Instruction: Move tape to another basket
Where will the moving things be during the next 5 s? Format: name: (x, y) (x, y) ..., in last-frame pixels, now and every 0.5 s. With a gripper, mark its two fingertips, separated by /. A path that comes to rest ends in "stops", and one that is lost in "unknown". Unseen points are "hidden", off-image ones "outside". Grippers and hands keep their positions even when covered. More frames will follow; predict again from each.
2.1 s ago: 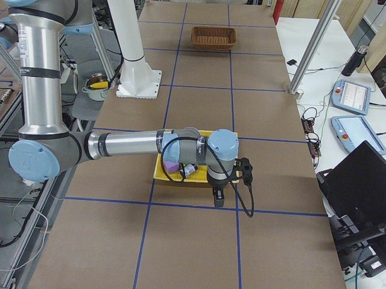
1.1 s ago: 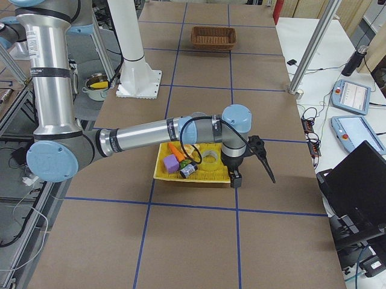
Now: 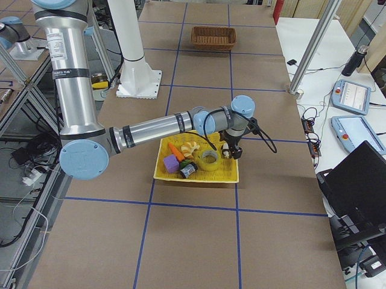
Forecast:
yellow tape roll: (209, 160) (209, 160) (209, 160) (209, 160) (211, 156) (214, 151) (222, 131) (234, 100) (230, 80) (218, 59) (207, 39)
right gripper: (236, 159)/(238, 156) (227, 166)/(231, 163) (223, 169)/(226, 168) (218, 172)/(222, 173) (219, 167)/(222, 168) (220, 160)/(223, 161) (225, 141)/(227, 140) (232, 112)/(234, 108) (225, 91)/(227, 87) (214, 66)/(216, 63) (204, 42)/(204, 39)

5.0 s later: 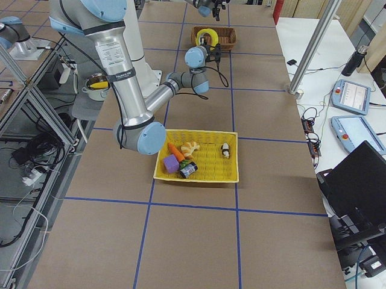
yellow tape roll: (207, 39) (202, 36) (198, 33) (194, 30) (193, 30) (192, 30) (191, 30) (192, 30) stops
right gripper: (204, 42)/(204, 39) (200, 37)/(200, 34) (196, 33)/(196, 30) (192, 30)/(193, 27) (192, 30)/(192, 27) (191, 31)/(192, 28) (191, 31)/(191, 28) (191, 31)/(192, 28) (191, 30)/(192, 27) (195, 33)/(196, 30) (199, 36)/(200, 32)
left gripper: (215, 17)/(218, 21) (209, 17)/(211, 21) (202, 17)/(205, 21) (197, 17)/(199, 22) (195, 17)/(197, 22) (195, 18)/(197, 23) (195, 18)/(197, 23) (195, 19)/(197, 23) stops

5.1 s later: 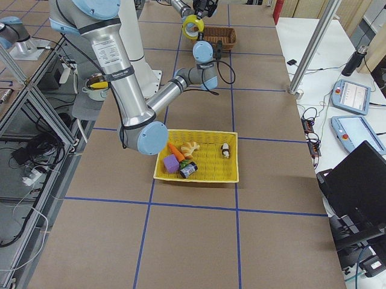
yellow tape roll: (193, 27) (212, 25) (225, 19) (231, 13) (224, 19) (217, 26) (215, 32) (215, 39) stops
right gripper: (200, 37)/(201, 33) (230, 68)/(231, 64) (255, 103)/(256, 99) (274, 137)/(275, 134) (269, 147)/(272, 144) (259, 153)/(265, 150) (254, 156)/(259, 154) (248, 161)/(253, 158) (238, 172)/(241, 168) (228, 183)/(229, 179) (221, 191)/(222, 187)
left gripper: (197, 18)/(198, 20) (215, 16)/(217, 18) (227, 13)/(228, 15) (231, 12)/(232, 13) (224, 19)/(225, 21) (217, 27)/(218, 29) (215, 31)/(215, 33) (215, 33)/(215, 36) outside outside outside

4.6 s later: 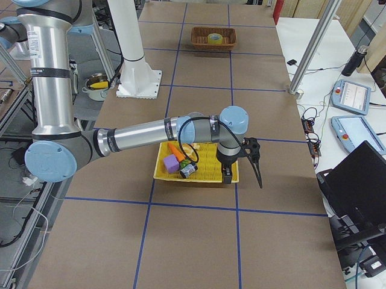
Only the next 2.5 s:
right gripper: (227, 184)/(227, 180) (220, 193)/(221, 189) (214, 201)/(215, 197) stops

